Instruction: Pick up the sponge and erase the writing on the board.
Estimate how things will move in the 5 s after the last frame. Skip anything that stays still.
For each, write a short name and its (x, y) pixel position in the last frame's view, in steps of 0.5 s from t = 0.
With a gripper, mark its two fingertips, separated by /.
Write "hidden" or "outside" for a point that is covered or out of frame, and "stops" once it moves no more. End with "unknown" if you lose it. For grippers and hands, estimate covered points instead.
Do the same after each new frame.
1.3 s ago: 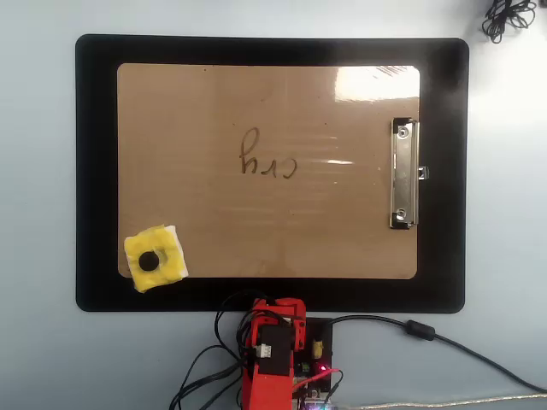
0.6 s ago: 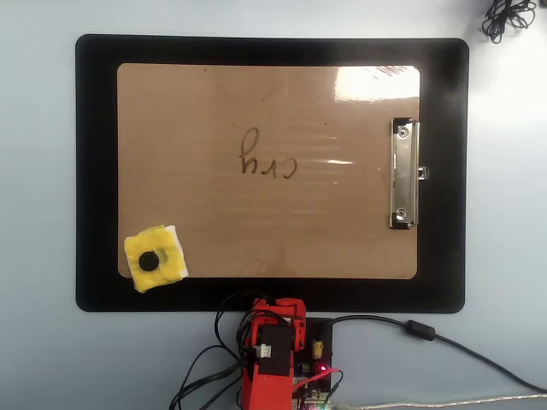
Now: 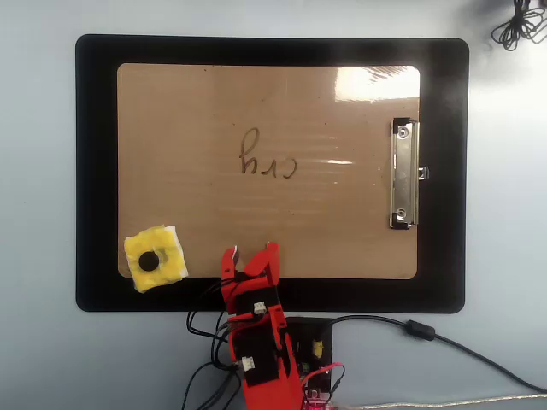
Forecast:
yellow sponge with black knob: (156, 258) (156, 258) (156, 258) (156, 257) (158, 256) (224, 213) (262, 187) (281, 193) (294, 182) (300, 176) (288, 160)
red robot gripper: (234, 247)/(272, 242) (143, 249)/(178, 224) (126, 259)/(158, 231) (130, 265)/(155, 237) (137, 260)/(155, 238) (207, 208)/(227, 199) (252, 174)/(271, 170) (278, 173)/(292, 173) (291, 162)/(306, 164) (299, 157)/(313, 158) (285, 139)/(299, 140)

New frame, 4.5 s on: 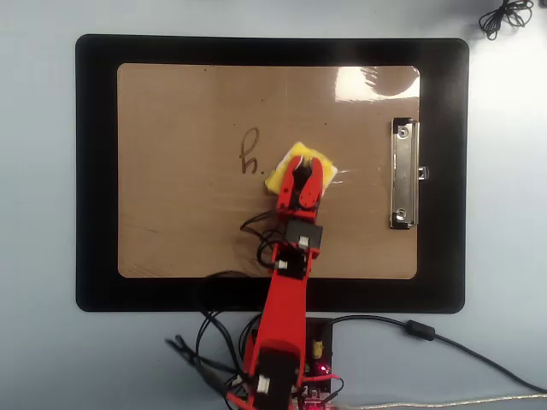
yellow sponge with black knob: (301, 176) (287, 159) (273, 142) (257, 134) (239, 157) (243, 156) (234, 173) (183, 224) (152, 255) stops
red robot gripper: (300, 156)/(314, 158) (284, 138)/(298, 139) (268, 120)/(283, 120) (250, 112)/(265, 111) (229, 137)/(245, 134) (234, 135)/(249, 133) (223, 156)/(238, 153) (163, 213)/(177, 204) (119, 250)/(143, 229) (214, 290)/(235, 282) (251, 301)/(270, 299)

